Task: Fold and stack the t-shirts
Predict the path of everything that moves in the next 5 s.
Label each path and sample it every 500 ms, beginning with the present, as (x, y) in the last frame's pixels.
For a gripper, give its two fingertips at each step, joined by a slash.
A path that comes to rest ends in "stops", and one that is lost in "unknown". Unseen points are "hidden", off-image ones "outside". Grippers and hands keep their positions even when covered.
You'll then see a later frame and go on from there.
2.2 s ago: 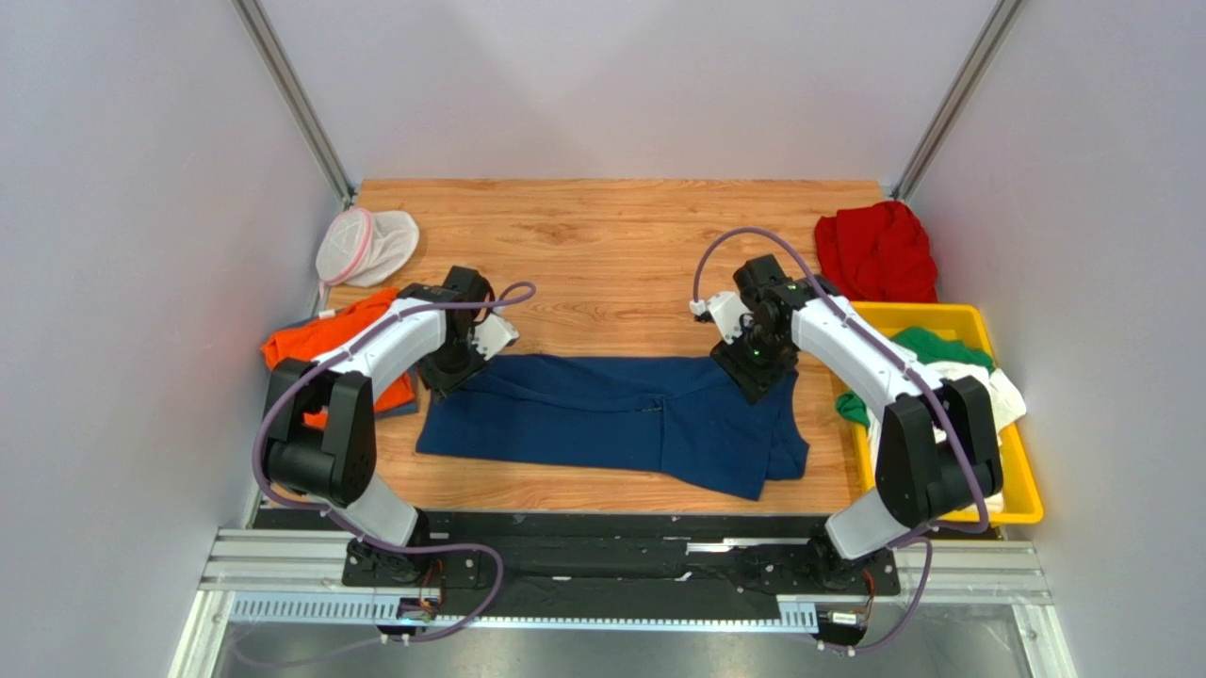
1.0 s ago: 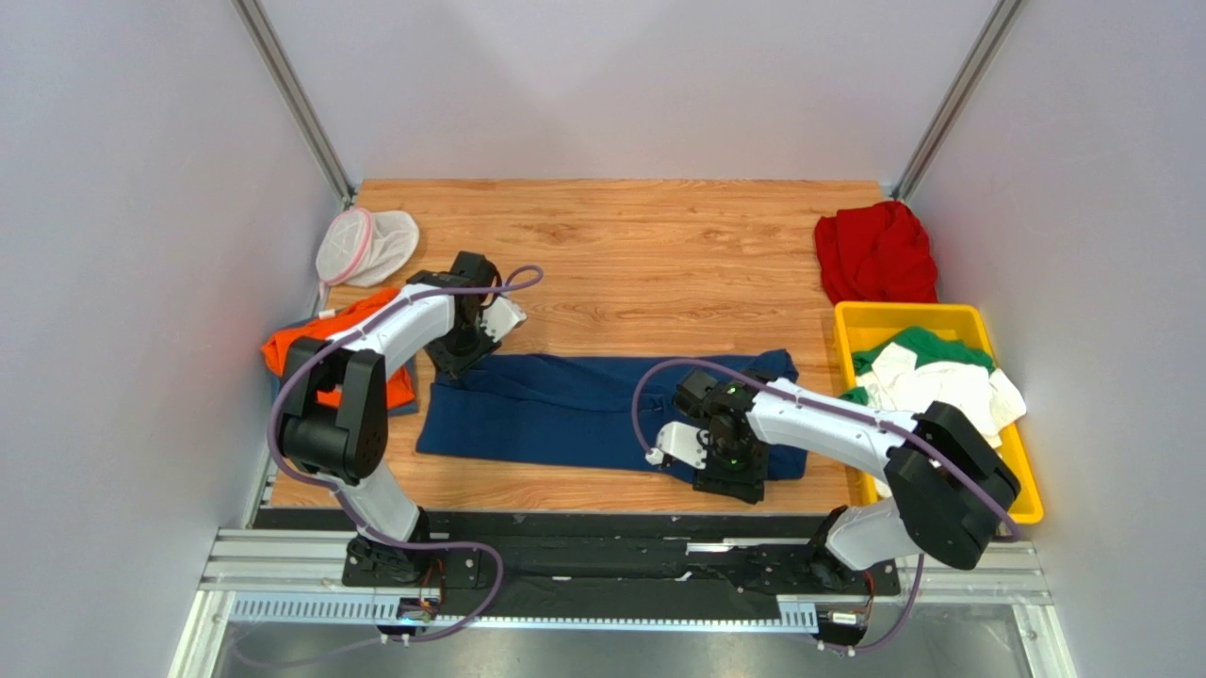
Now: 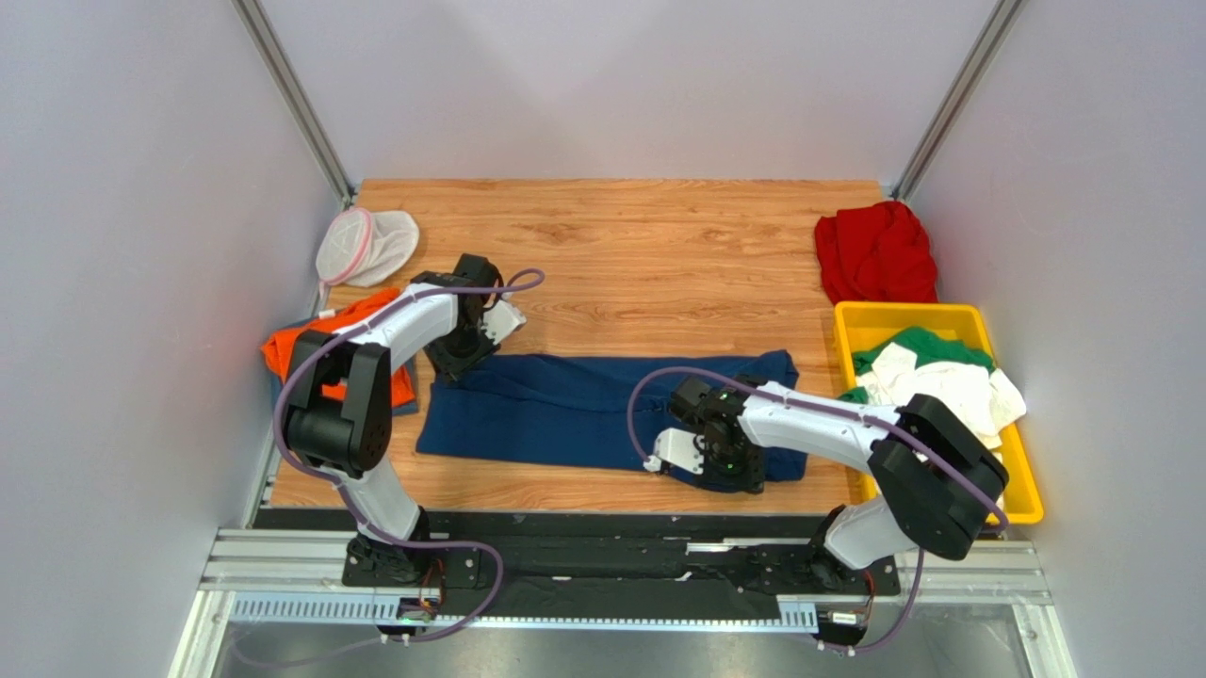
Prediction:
robot's left gripper: (440, 372)/(449, 382) (442, 370)/(450, 380) (443, 369)/(450, 379) (449, 354)/(449, 355) (450, 332)/(450, 332) (450, 331)/(450, 331) (446, 344)/(446, 344) stops
robot's right gripper: (750, 490)/(750, 490) (751, 419)/(751, 419) (769, 342)/(769, 342) (771, 294)/(771, 294) (772, 280)/(772, 280) (773, 296)/(773, 296) (777, 323)/(777, 323) (774, 372)/(774, 372) (773, 411)/(773, 411) (776, 435)/(776, 434) (777, 455)/(787, 429)

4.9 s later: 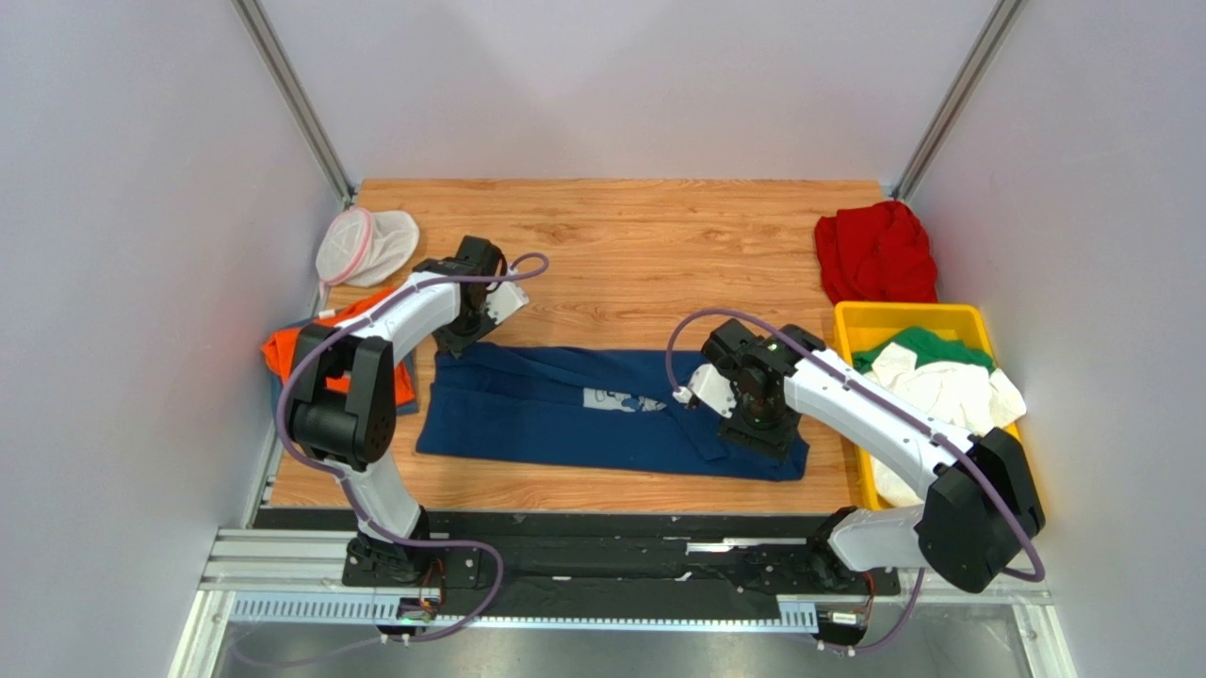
navy blue t-shirt: (614, 411) (614, 411) (614, 411) (614, 411) (614, 411) (614, 411) (610, 407) (601, 401) (601, 401) (601, 401) (603, 387)
robot's left gripper: (444, 349)/(444, 349) (440, 356)/(440, 356) (435, 359)/(435, 359) (424, 386)/(431, 394) (428, 354)/(446, 373) (451, 347)/(470, 366) (453, 351)/(468, 368) (450, 329)/(465, 347) (451, 312)/(470, 331) (443, 354)/(466, 380) (445, 355)/(467, 383)
robot's right gripper: (779, 457)/(788, 431) (745, 400)/(758, 376) (736, 398)/(747, 376) (742, 411)/(754, 389) (742, 413)/(754, 392) (739, 409)/(752, 387) (740, 408)/(753, 387) (742, 406)/(755, 385) (733, 411)/(749, 389) (721, 414)/(744, 381) (724, 390)/(747, 357)

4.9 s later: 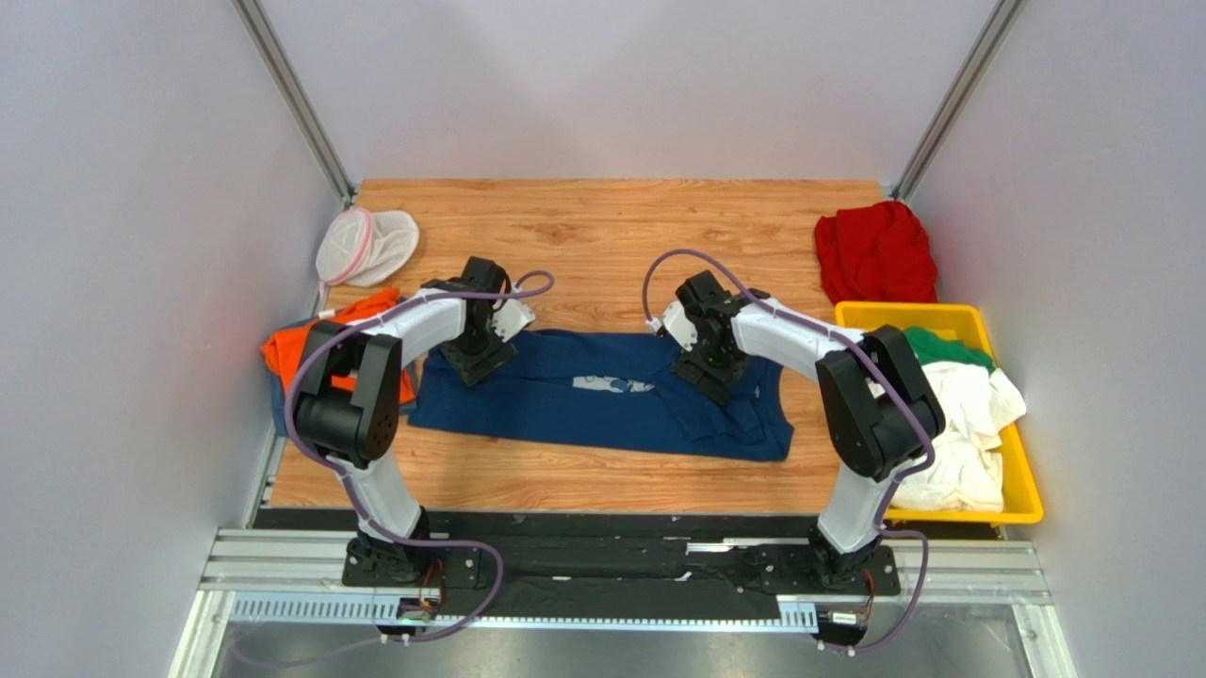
navy blue t-shirt: (601, 392) (610, 367) (611, 352) (618, 348) stops
robot's left gripper: (445, 355)/(467, 383) (465, 366)/(482, 398) (508, 377)/(516, 412) (551, 388)/(552, 424) (604, 410)/(597, 446) (636, 415)/(627, 451) (668, 401)/(660, 437) (636, 375)/(630, 417) (573, 399)/(569, 440) (583, 407)/(579, 447) (610, 409)/(606, 448)
robot's right gripper: (723, 396)/(746, 363) (724, 335)/(749, 305) (716, 278)/(743, 251) (710, 261)/(738, 235) (697, 250)/(725, 224) (684, 248)/(711, 220) (673, 248)/(697, 218) (687, 243)/(717, 211) (689, 244)/(722, 211) (675, 269)/(704, 239) (668, 258)/(696, 228)

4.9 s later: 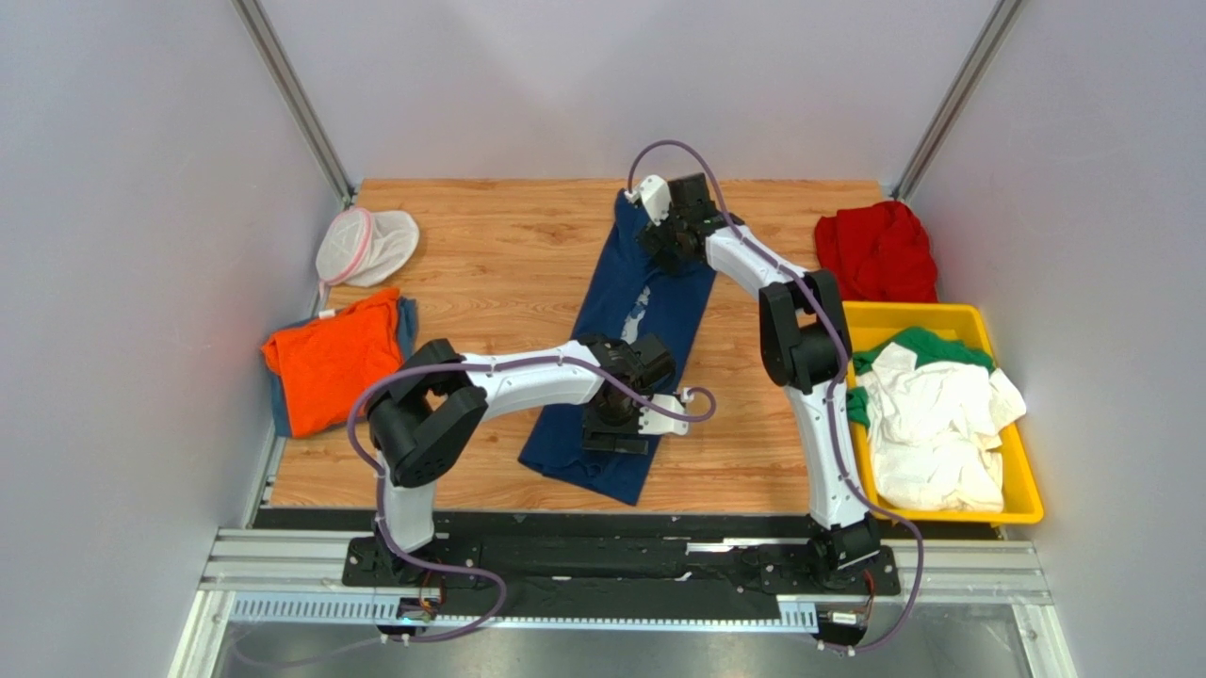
navy blue t-shirt: (624, 350) (639, 343) (646, 335) stops
robot's left gripper: (601, 410)/(597, 449) (641, 403)/(637, 441) (652, 400)/(647, 438) (660, 392)/(654, 429) (651, 369)/(646, 413) (602, 381)/(599, 428) (593, 408)/(595, 452) (588, 430)/(592, 468) (582, 446)/(586, 481) (589, 440)/(593, 475) (600, 417)/(606, 452)
robot's right gripper: (668, 259)/(697, 229) (666, 253)/(694, 223) (665, 239)/(691, 207) (670, 233)/(697, 200) (680, 230)/(712, 195) (714, 274)/(751, 238) (727, 407)/(756, 362) (700, 465)/(714, 418) (700, 469)/(714, 424) (706, 472)/(715, 425) (710, 485)/(714, 438)

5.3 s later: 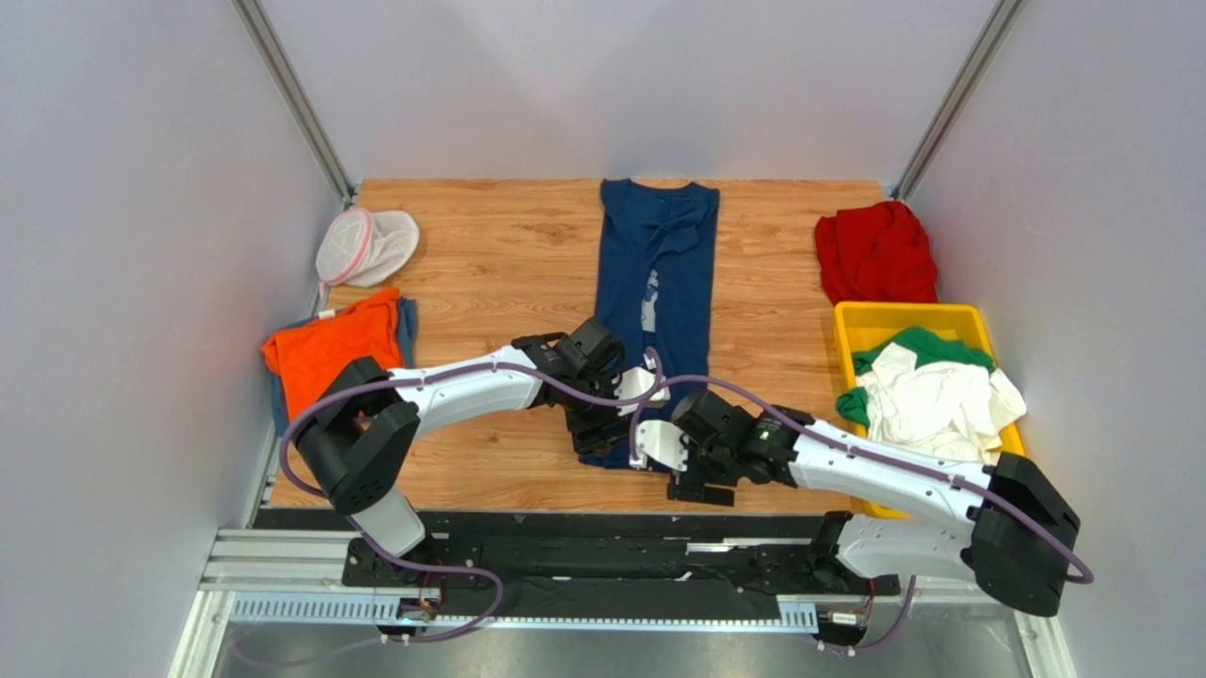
navy blue t-shirt: (650, 330) (650, 330) (650, 330) (651, 330) (653, 335) (654, 334) (655, 320) (656, 302) stops
robot's left gripper: (600, 420)/(606, 454) (590, 434)/(595, 466) (587, 437)/(590, 460) (604, 450)/(605, 453) (601, 458)/(601, 458) (598, 460)/(598, 460) (602, 406)/(602, 406) (609, 354)/(609, 354) (613, 322)/(613, 322) (606, 316)/(607, 316) (605, 293)/(609, 299)
robot's right gripper: (705, 490)/(707, 443) (698, 489)/(698, 444) (695, 476)/(695, 440) (691, 470)/(690, 450) (696, 466)/(696, 466) (696, 462)/(696, 461) (704, 410)/(704, 410) (706, 349)/(706, 349) (702, 331)/(702, 331) (697, 332)/(700, 322) (695, 323)/(703, 300)

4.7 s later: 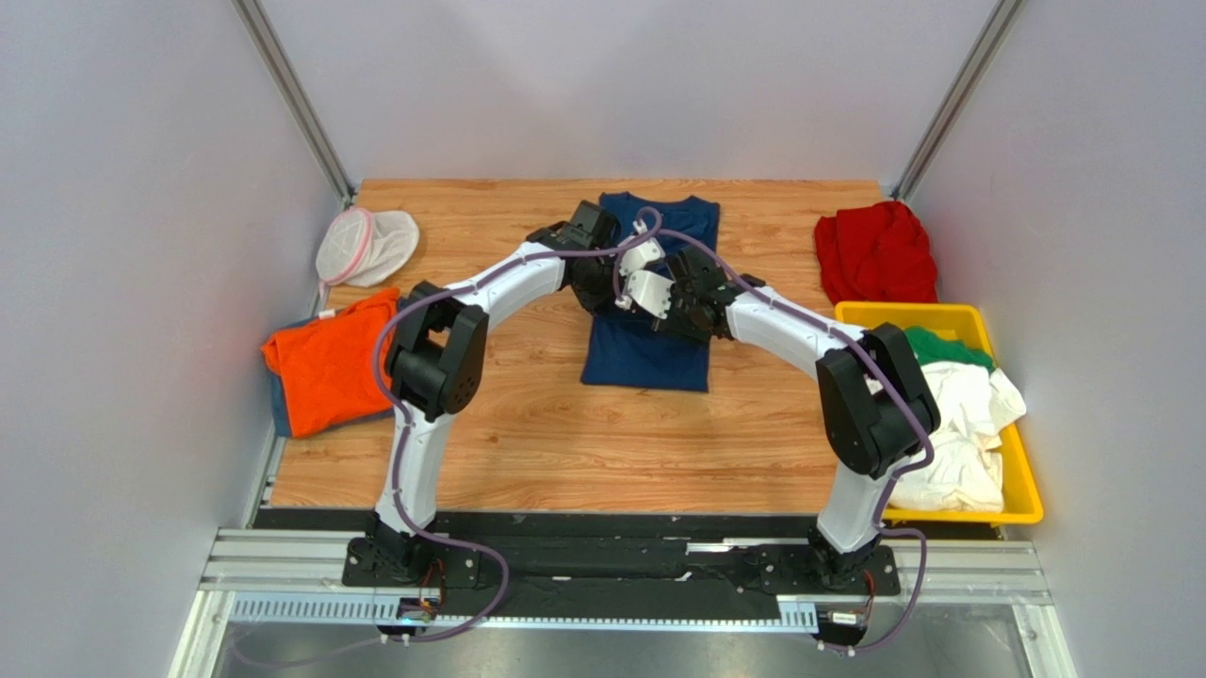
navy blue t-shirt: (652, 294) (652, 294) (652, 294) (652, 294) (652, 294) (652, 294) (652, 294) (652, 294) (653, 297) (645, 325) (648, 338)
robot's left gripper: (608, 306)/(610, 310) (602, 276)/(607, 284) (583, 280)/(596, 298) (584, 343)/(595, 362) (589, 359)/(599, 377) (590, 367)/(600, 386) (582, 362)/(597, 388) (589, 367)/(600, 387) (596, 388)/(596, 388) (588, 421)/(588, 421) (577, 430)/(577, 430)
robot's right gripper: (696, 331)/(703, 311) (700, 315)/(709, 292) (709, 336)/(727, 303) (700, 397)/(714, 360) (698, 407)/(710, 373) (695, 401)/(706, 369) (696, 400)/(706, 368) (697, 399)/(707, 367) (702, 386)/(702, 384) (698, 416)/(698, 416) (692, 439)/(692, 439)

